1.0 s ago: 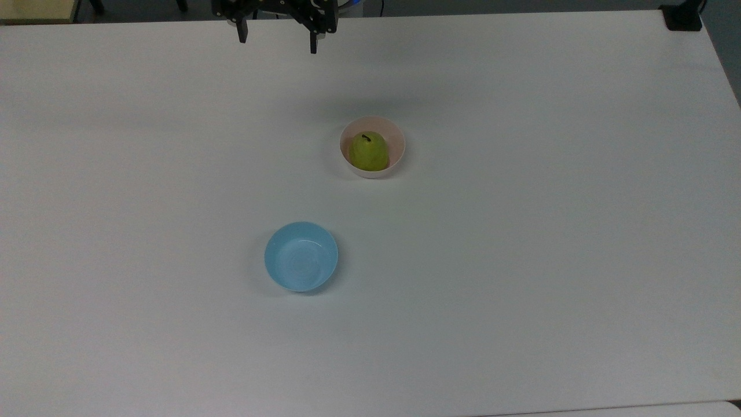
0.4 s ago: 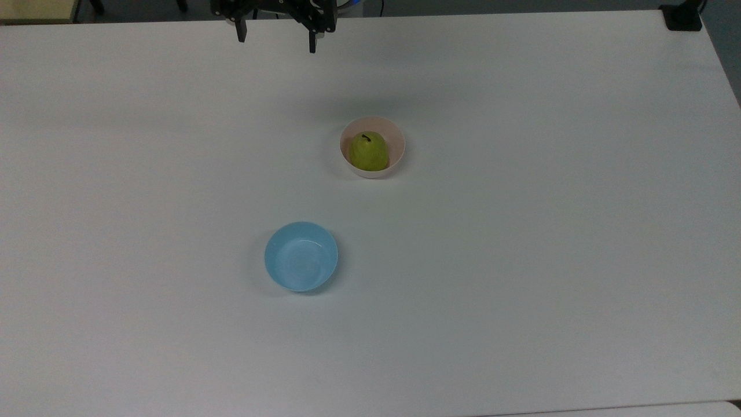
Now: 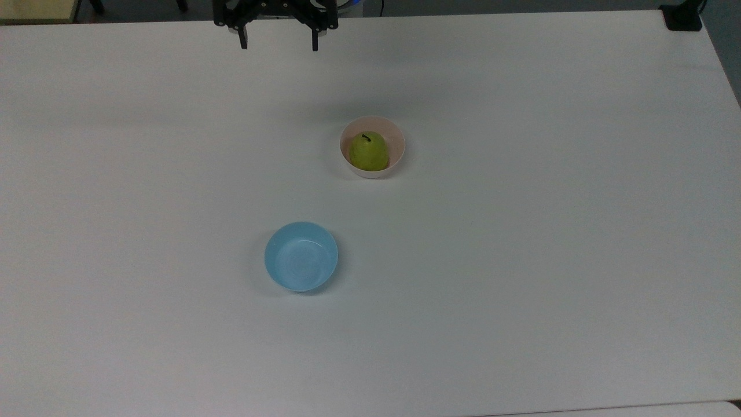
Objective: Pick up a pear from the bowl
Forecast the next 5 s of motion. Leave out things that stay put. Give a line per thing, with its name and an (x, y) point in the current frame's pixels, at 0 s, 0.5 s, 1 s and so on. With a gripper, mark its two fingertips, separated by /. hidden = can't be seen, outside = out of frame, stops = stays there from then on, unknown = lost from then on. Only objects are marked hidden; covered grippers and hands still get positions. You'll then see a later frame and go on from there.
green pear: (369, 152) (369, 152) (369, 152) (369, 152) (369, 152) (369, 152) (368, 147) (363, 127) (296, 127) (233, 138) (212, 150)
black two-finger gripper: (244, 49)/(315, 51) (283, 76)/(345, 68) (318, 115)/(372, 103) (334, 136)/(385, 126) (345, 150)/(390, 141) (350, 155)/(386, 147) (350, 150)/(385, 142) (345, 126)/(383, 119) (276, 124)/(316, 119) (212, 134)/(253, 132) (190, 148)/(232, 147)

